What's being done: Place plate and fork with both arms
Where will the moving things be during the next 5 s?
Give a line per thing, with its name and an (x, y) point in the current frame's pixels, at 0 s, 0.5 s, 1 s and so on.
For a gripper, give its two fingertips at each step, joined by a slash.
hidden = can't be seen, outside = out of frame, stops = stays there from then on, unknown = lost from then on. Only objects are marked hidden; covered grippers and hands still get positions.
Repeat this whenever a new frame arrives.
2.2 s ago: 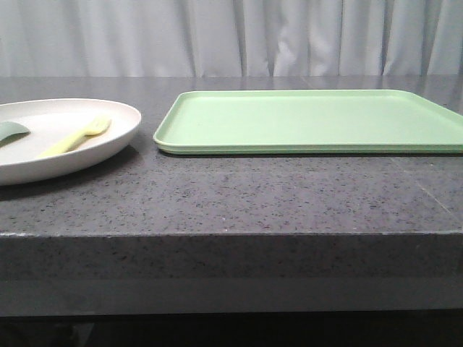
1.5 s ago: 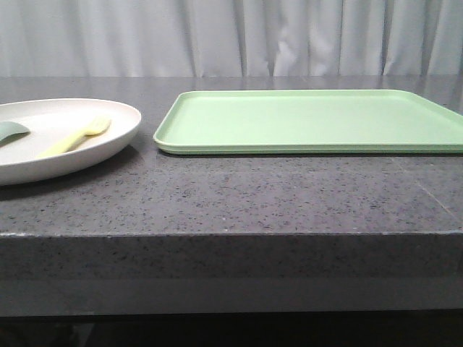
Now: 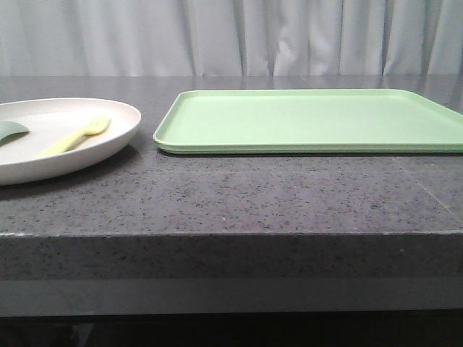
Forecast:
white round plate: (49, 140) (49, 140) (49, 140) (49, 140) (49, 140) (49, 140) (46, 140) (39, 134) (50, 106) (132, 84) (272, 91)
yellow plastic fork: (73, 138) (73, 138) (73, 138) (73, 138) (73, 138) (73, 138) (69, 138) (58, 136) (73, 111) (162, 88) (299, 96)
grey-green spoon: (4, 135) (4, 135) (4, 135) (4, 135) (4, 135) (4, 135) (3, 134) (1, 124) (10, 97) (87, 82) (231, 89)
robot's left gripper: outside outside outside outside outside outside outside outside outside (43, 52)/(45, 51) (194, 78)/(196, 77)

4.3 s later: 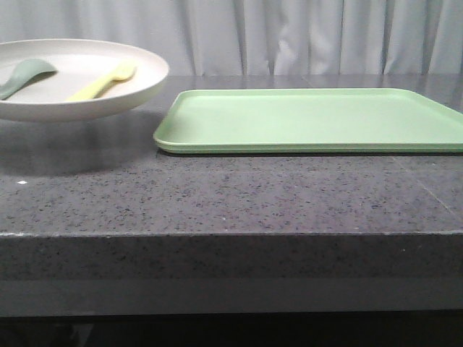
white round plate: (69, 80) (208, 87) (299, 97) (309, 107) stops
yellow plastic fork: (100, 84) (237, 92) (327, 101) (336, 110) stops
grey-green spoon: (22, 80) (166, 86) (260, 96) (271, 107) stops
robot's left gripper: outside (141, 63)/(143, 62) (213, 95)/(214, 94) (221, 102)/(228, 97) (209, 48)/(229, 39) (196, 14)/(196, 14) (119, 17)/(119, 17) outside outside outside outside
robot's right gripper: outside outside outside outside outside outside outside outside outside outside (324, 69)/(373, 81)

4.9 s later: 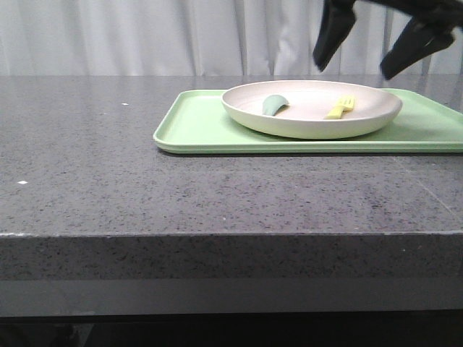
yellow plastic fork: (338, 111) (338, 111) (332, 110) (326, 109) (366, 65) (409, 86) (417, 119) (415, 123) stops
robot's right gripper: (333, 56)/(384, 68) (307, 92)/(353, 103) (307, 98)/(350, 108) (325, 105)/(332, 107) (348, 67)/(355, 69) (421, 82)/(429, 83) (417, 105)/(434, 108) (446, 16)/(460, 18) outside outside outside

